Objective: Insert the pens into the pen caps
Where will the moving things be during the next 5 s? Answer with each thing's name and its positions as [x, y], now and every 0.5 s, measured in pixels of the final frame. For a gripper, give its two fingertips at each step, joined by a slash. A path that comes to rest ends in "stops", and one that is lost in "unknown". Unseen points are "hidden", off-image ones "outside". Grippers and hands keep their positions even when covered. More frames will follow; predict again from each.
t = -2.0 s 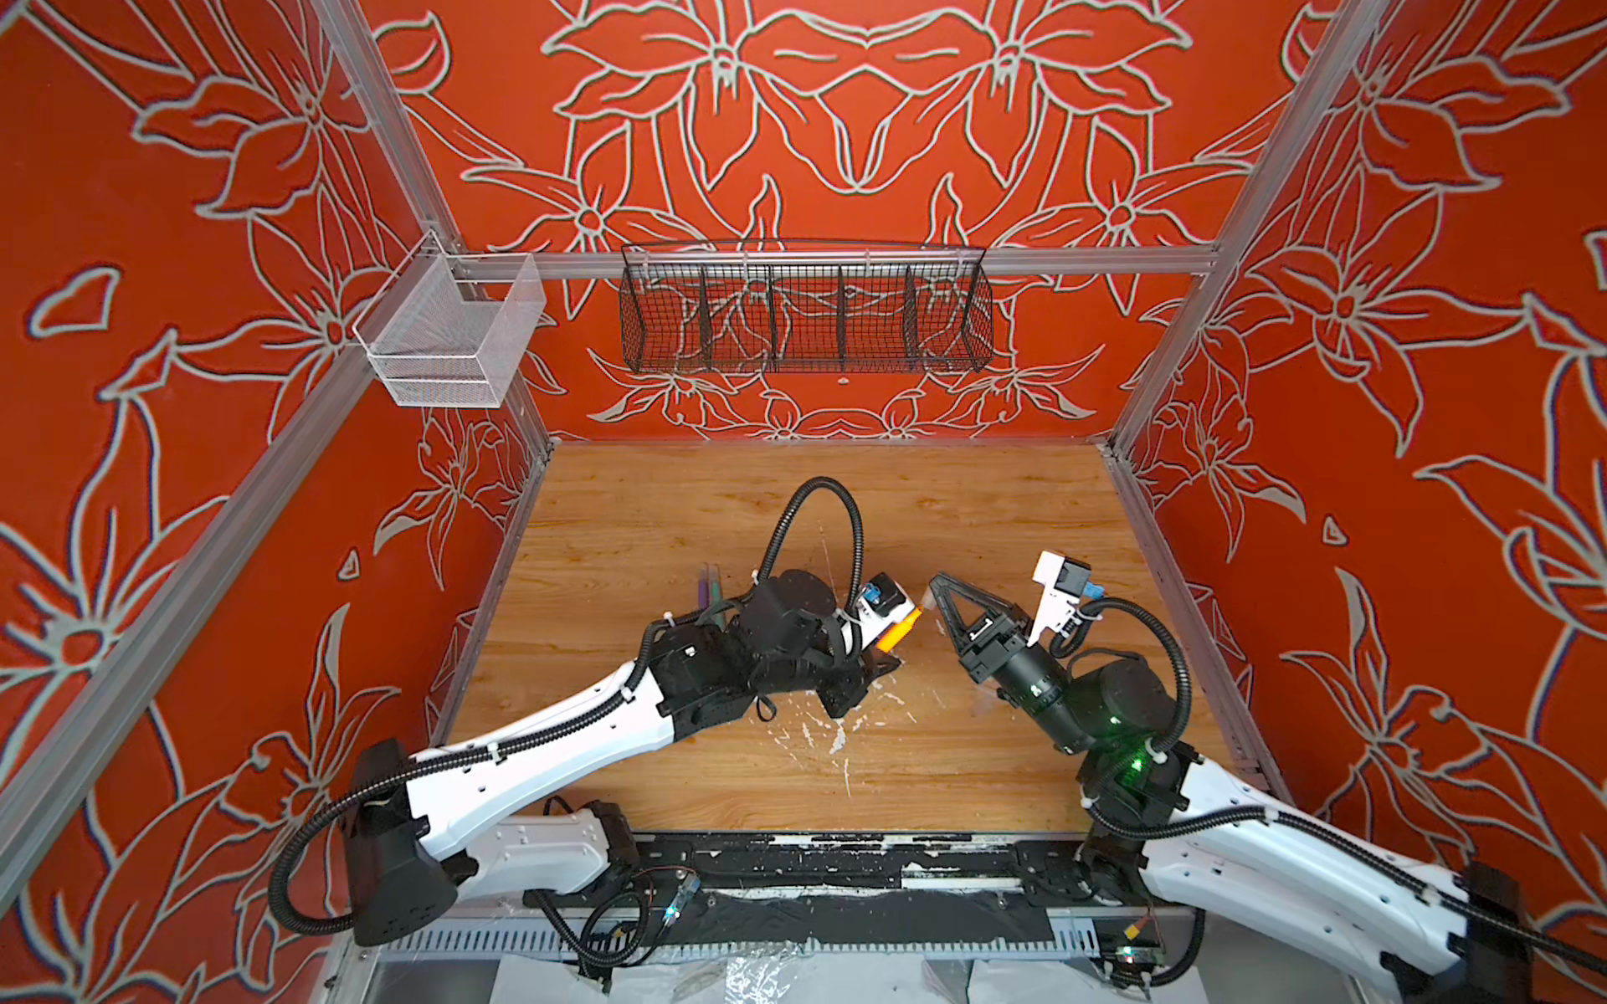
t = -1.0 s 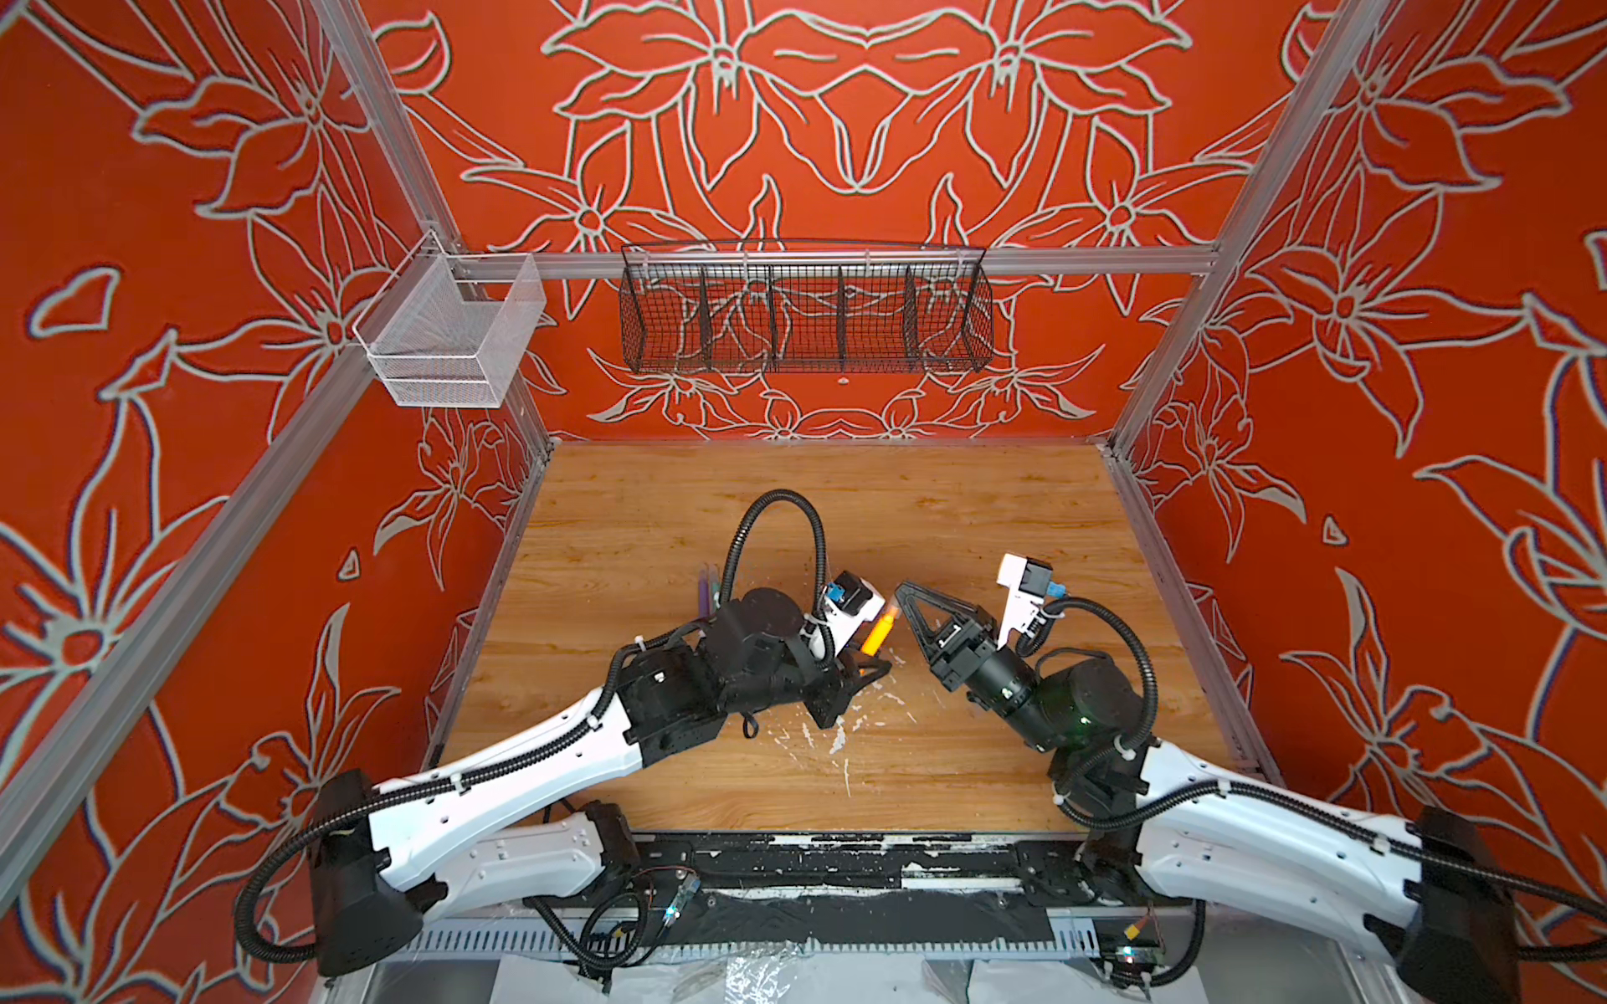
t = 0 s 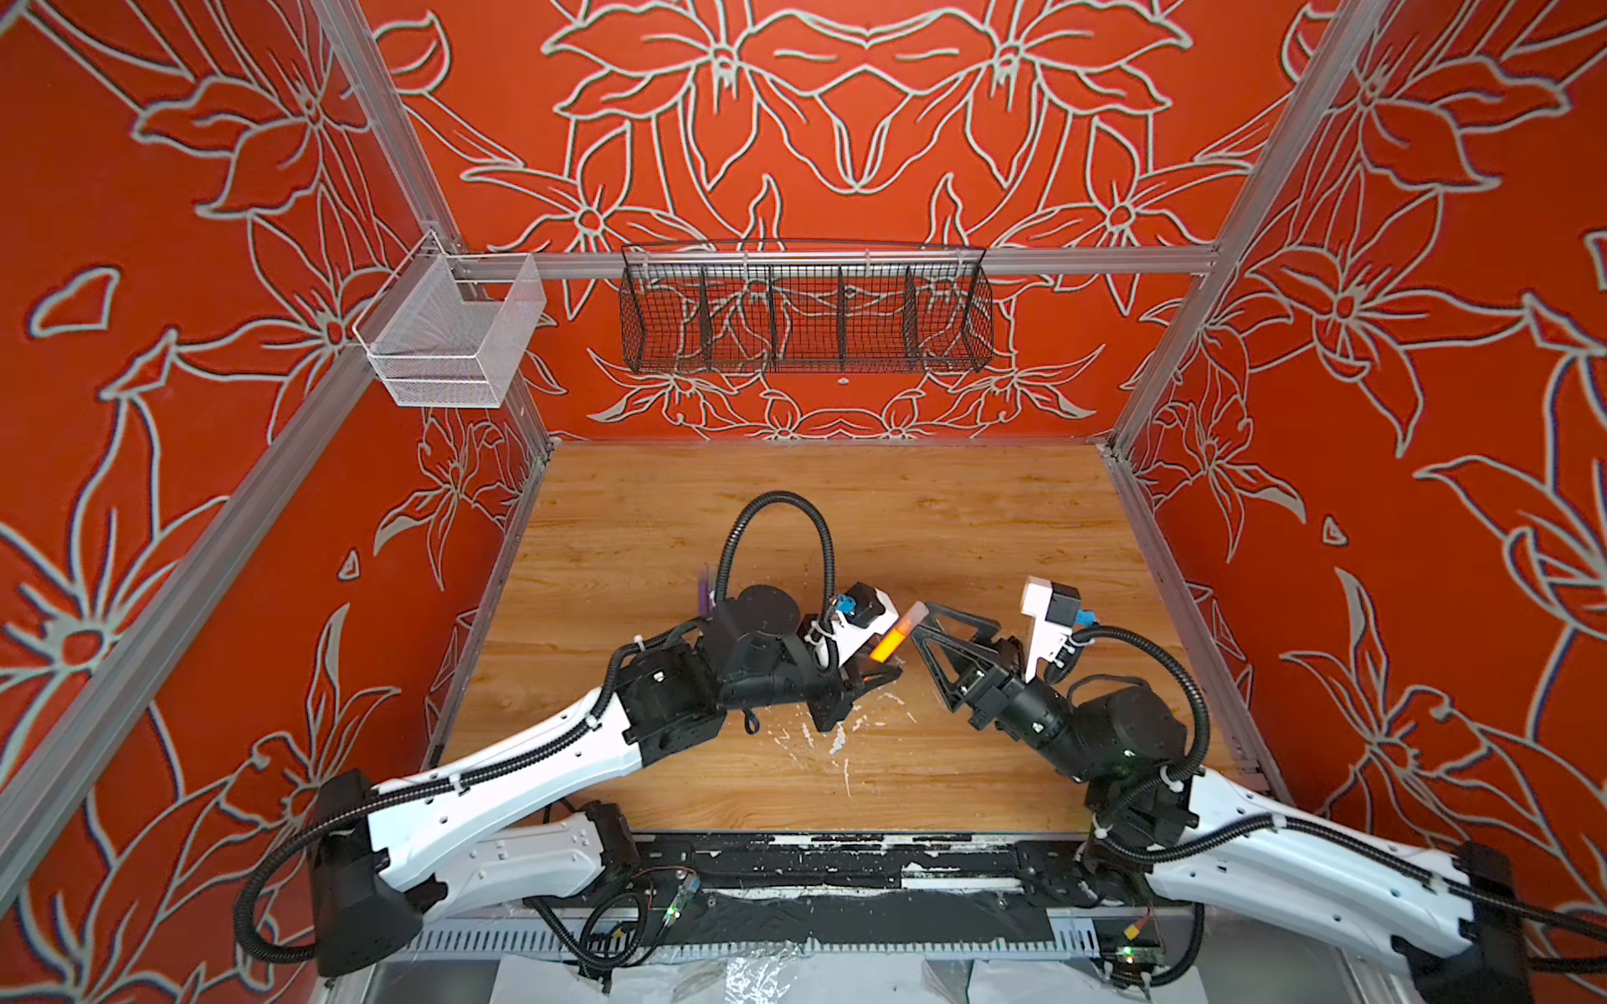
left gripper: [901, 668]/[879, 650] [906, 680]/[886, 662] [892, 679]/[872, 659] [883, 673]/[863, 655] [881, 676]/[860, 657] [877, 678]/[857, 659] [853, 673]/[834, 657] [802, 660]/[785, 650] [751, 648]/[736, 643] [749, 644]/[729, 639] [747, 644]/[721, 639]
right gripper: [914, 630]/[929, 605] [913, 619]/[923, 604] [896, 615]/[906, 602] [885, 615]/[895, 600] [880, 613]/[890, 600] [876, 614]/[886, 602] [903, 621]/[913, 610] [970, 631]/[980, 621] [1037, 640]/[1047, 633] [1024, 649]/[1036, 625] [1016, 658]/[1029, 625]

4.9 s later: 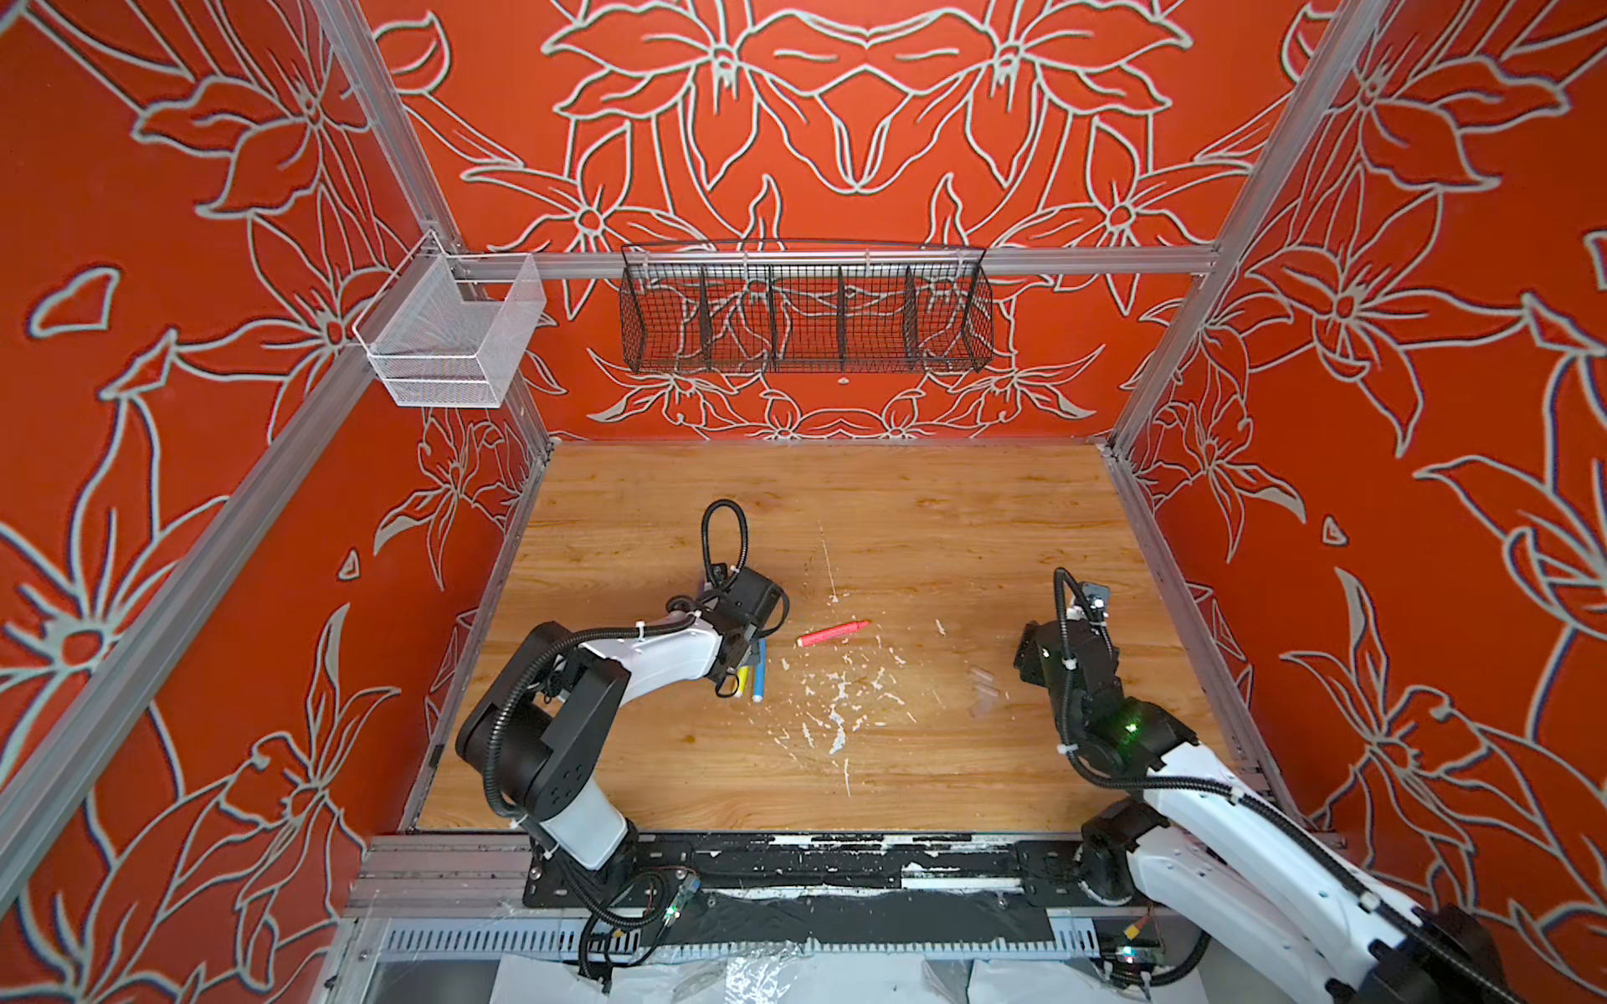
yellow pen: [743, 665] [743, 665] [743, 665] hidden hidden hidden hidden [801, 553] [815, 568] [839, 575] [848, 591]
left gripper: [746, 643]/[721, 638] [752, 650]/[726, 645] [759, 659]/[731, 653] [770, 673]/[741, 665] [763, 670]/[741, 665] [761, 659]/[749, 653] [796, 580]/[782, 572] [806, 568]/[792, 562] [820, 580]/[807, 572] [844, 587]/[831, 578] [852, 603]/[841, 593]
right gripper: [1017, 658]/[1029, 625] [1013, 660]/[1024, 626] [1009, 663]/[1019, 627] [1007, 663]/[1019, 627] [1004, 663]/[1017, 627] [1004, 663]/[1017, 627] [1004, 662]/[1016, 627] [989, 652]/[990, 616] [955, 634]/[954, 599] [918, 616]/[937, 585] [880, 606]/[911, 579]

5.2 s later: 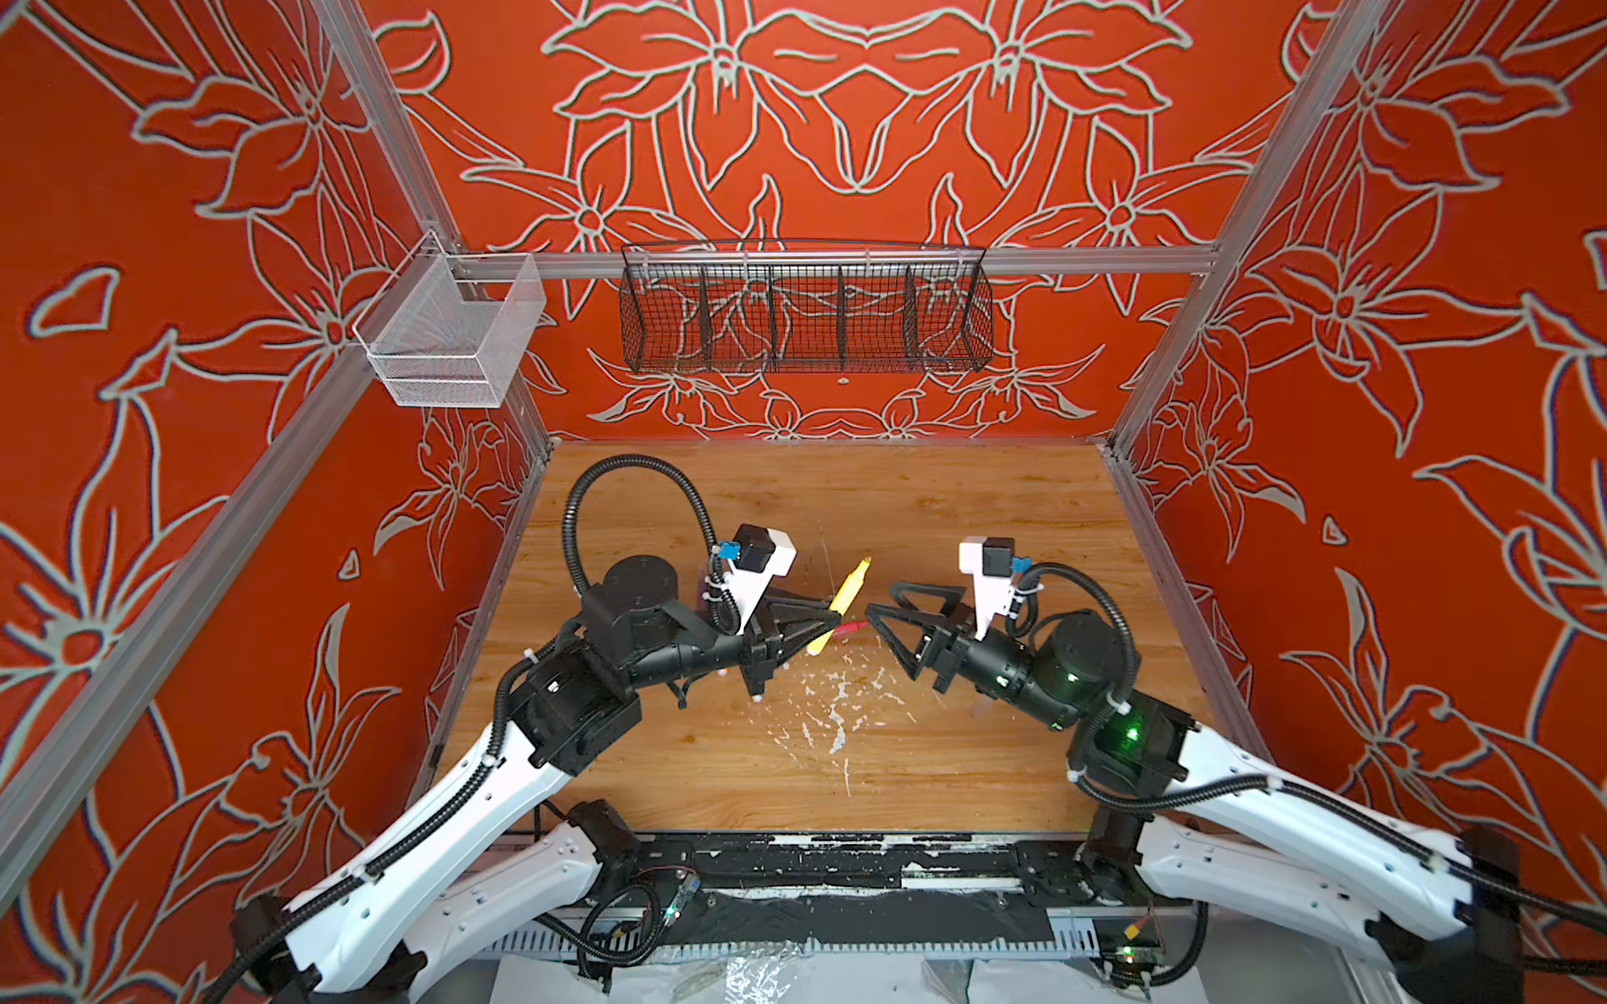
yellow pen: [839, 605] [841, 605] [856, 622] [859, 618] [862, 614] [855, 597] [821, 569] [807, 570] stops
left gripper: [841, 617]/[831, 607] [844, 617]/[834, 607] [856, 635]/[846, 622] [862, 633]/[850, 620] [867, 631]/[853, 617] [864, 618]/[848, 605] [835, 590]/[818, 582] [823, 590]/[805, 583] stops
right gripper: [866, 610]/[894, 585] [861, 615]/[879, 590] [859, 600]/[876, 585] [858, 599]/[875, 585] [857, 598]/[874, 585] [879, 606]/[901, 595] [959, 672]/[969, 644] [986, 711]/[983, 672] [984, 719]/[982, 683] [977, 722]/[975, 688] [969, 720]/[969, 688]

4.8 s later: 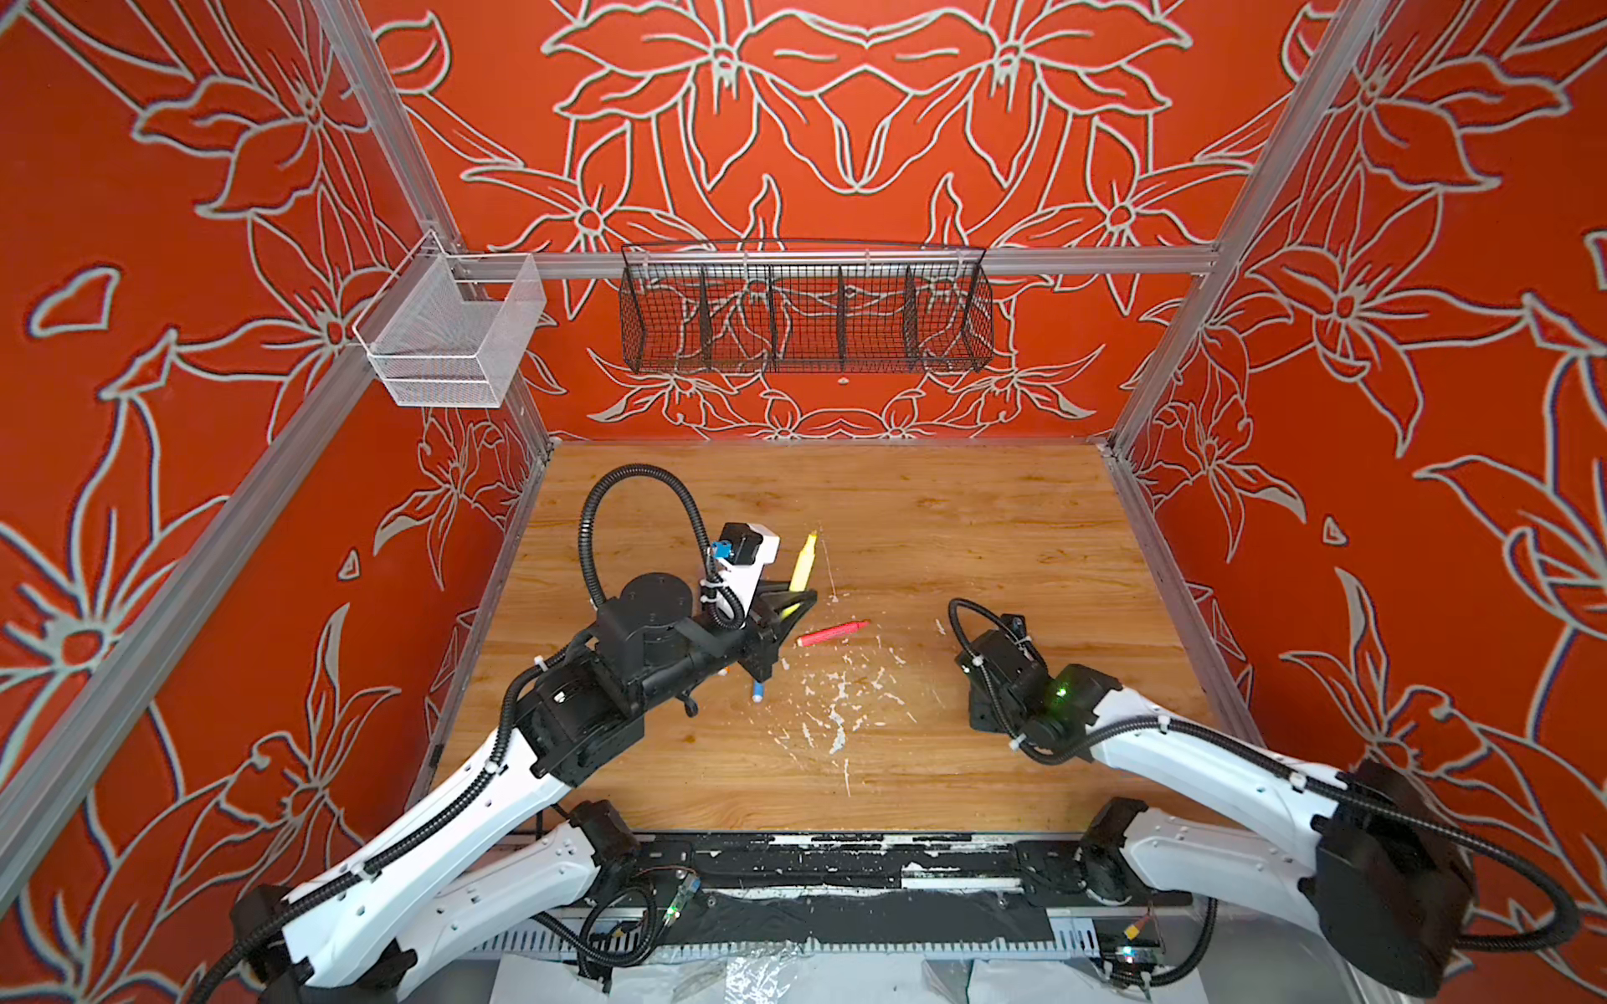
yellow pen: [799, 577] [795, 579] [791, 581] [789, 582] [793, 583] [796, 585] [796, 585] [794, 585] [818, 586] [845, 587] [881, 602]
left gripper: [816, 597]/[799, 590] [812, 599]/[795, 591] [809, 601]/[791, 593] [807, 603]/[789, 596] [810, 605]/[792, 597] [813, 605]/[793, 597] [813, 605]/[794, 597] [811, 605]/[791, 597] [835, 608]/[815, 599] [863, 611]/[843, 601] [896, 630]/[879, 620]
right gripper: [974, 720]/[972, 688] [968, 717]/[971, 689] [967, 714]/[972, 691] [967, 713]/[972, 693] [967, 714]/[972, 693] [967, 715]/[972, 693] [965, 713]/[970, 697] [964, 713]/[969, 700] [963, 655]/[969, 643] [962, 585]/[969, 575] [964, 530]/[972, 520]

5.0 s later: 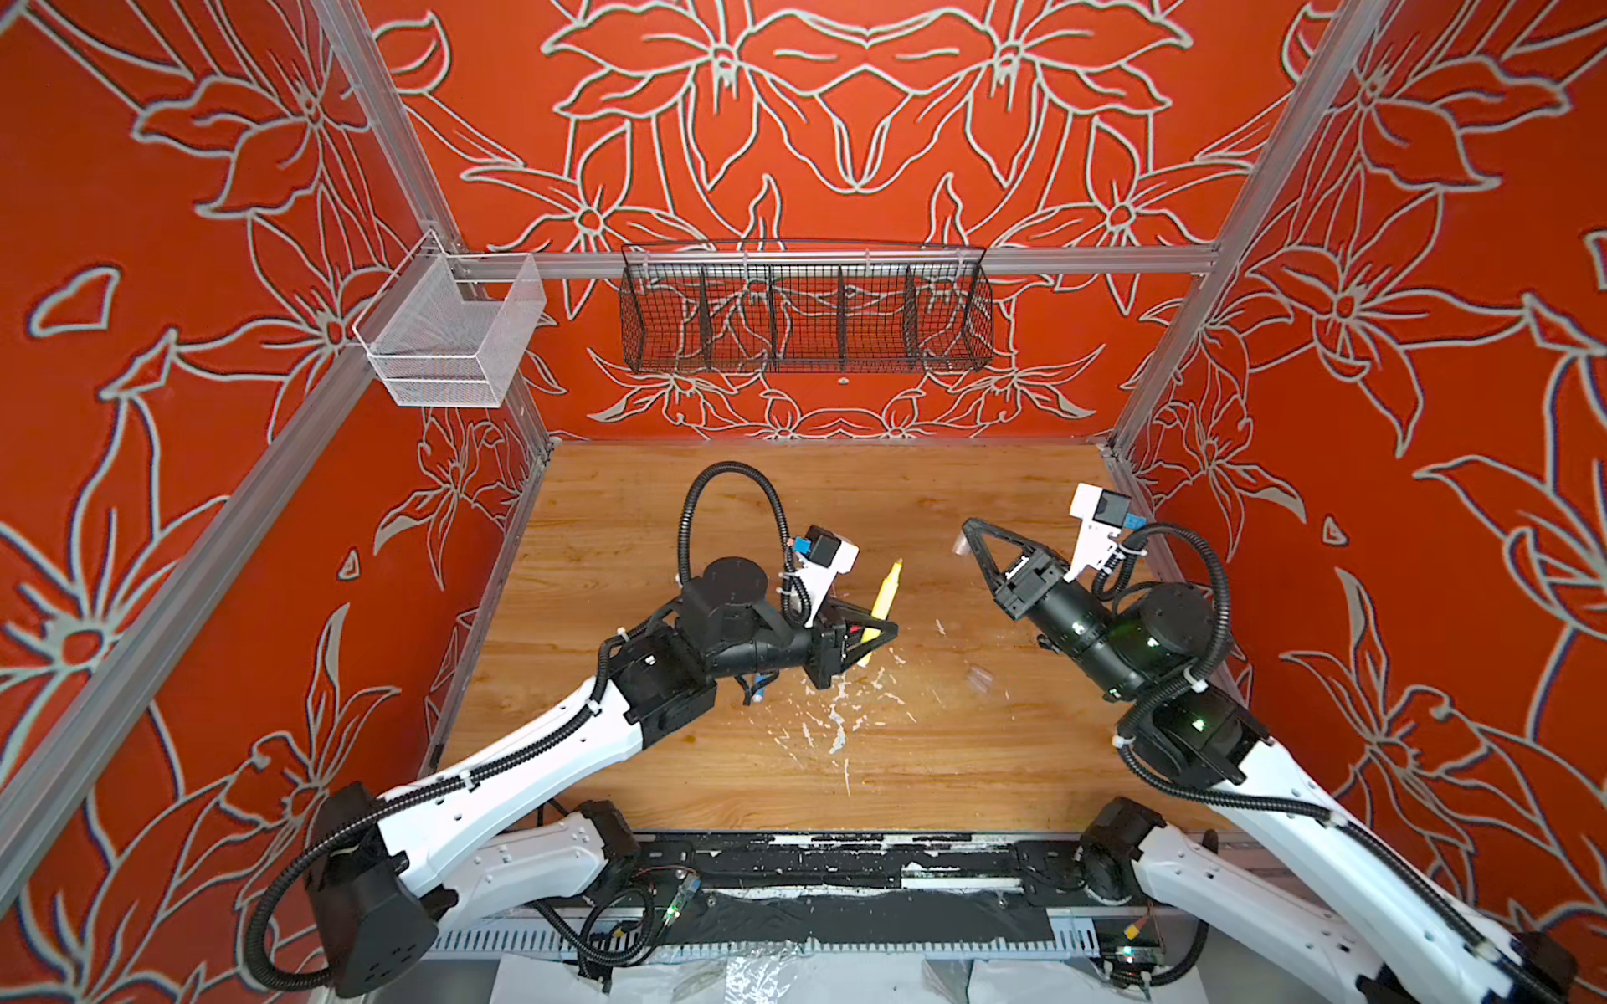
yellow pen: [881, 602] [900, 620] [901, 619] [900, 617] [894, 615] [894, 615] [896, 623] [899, 625] [902, 631] [919, 631] [941, 627]
clear pen cap: [962, 542] [943, 542] [923, 557] [917, 567] [910, 576] [914, 568] [918, 580] [916, 582] [927, 592] [943, 590] [967, 591]
left gripper: [896, 630]/[879, 620] [916, 644]/[899, 631] [919, 643]/[901, 630] [915, 643]/[897, 630] [909, 642]/[891, 630] [909, 638]/[891, 628] [911, 646]/[894, 634] [911, 648]/[894, 635] [914, 655]/[897, 641] [930, 654]/[912, 639] [951, 647]/[931, 632]
right gripper: [964, 530]/[972, 520] [946, 529]/[955, 519] [927, 544]/[936, 534] [919, 553]/[929, 543] [912, 571]/[920, 560] [928, 589]/[940, 576] [917, 575]/[933, 563] [907, 566]/[922, 554] [908, 570]/[922, 557] [931, 572]/[942, 560] [960, 572]/[971, 562]

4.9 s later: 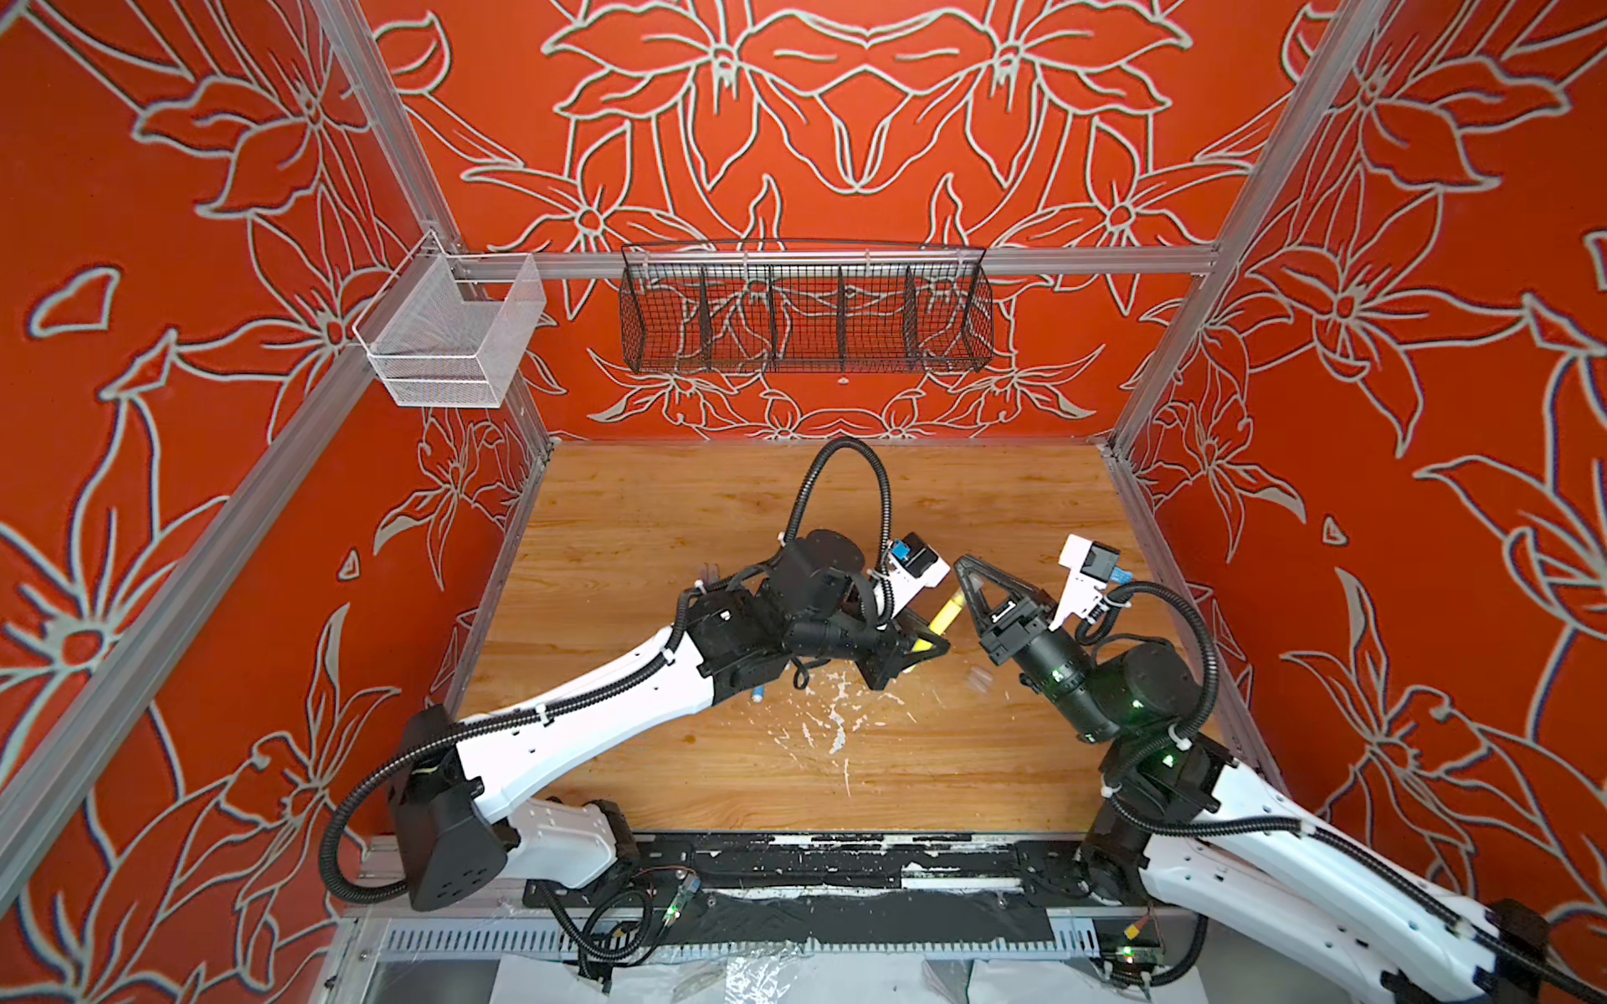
yellow pen: [939, 625] [949, 635] [844, 615] hidden hidden hidden hidden [791, 665] [791, 665] hidden [791, 665]
clear pen cap: [964, 587] [979, 605] [856, 587] hidden hidden hidden hidden hidden hidden hidden hidden
left gripper: [949, 645]/[929, 630] [959, 655]/[939, 640] [851, 643]/[836, 635] [824, 666]/[809, 658] [809, 672]/[794, 665] [805, 671]/[787, 666] [809, 674]/[785, 667] [796, 680]/[768, 672] [779, 686]/[754, 679] [774, 670]/[762, 665] [788, 640]/[776, 633]
right gripper: [957, 567]/[967, 557] [974, 590]/[987, 580] [987, 633]/[1009, 640] [1025, 674]/[1039, 636] stops

